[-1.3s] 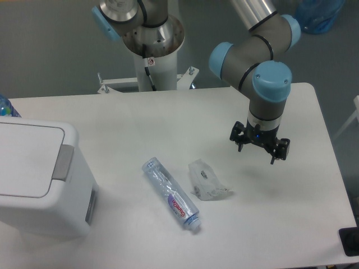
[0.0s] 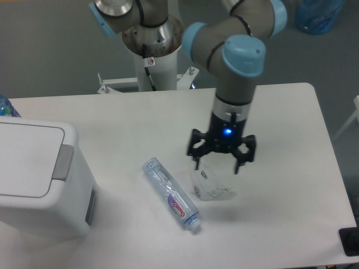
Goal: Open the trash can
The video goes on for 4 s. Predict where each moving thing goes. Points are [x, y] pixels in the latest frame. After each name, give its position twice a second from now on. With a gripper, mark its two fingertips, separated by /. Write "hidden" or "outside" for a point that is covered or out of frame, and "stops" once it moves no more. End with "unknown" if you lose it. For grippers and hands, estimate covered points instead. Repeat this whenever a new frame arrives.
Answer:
gripper: [236, 172]/[200, 168] [155, 165]/[113, 157] [111, 162]/[68, 150] [104, 175]/[62, 163] [105, 176]/[63, 165] [104, 177]/[61, 165] [105, 177]/[61, 165] [202, 179]/[163, 174] [278, 165]/[242, 160]

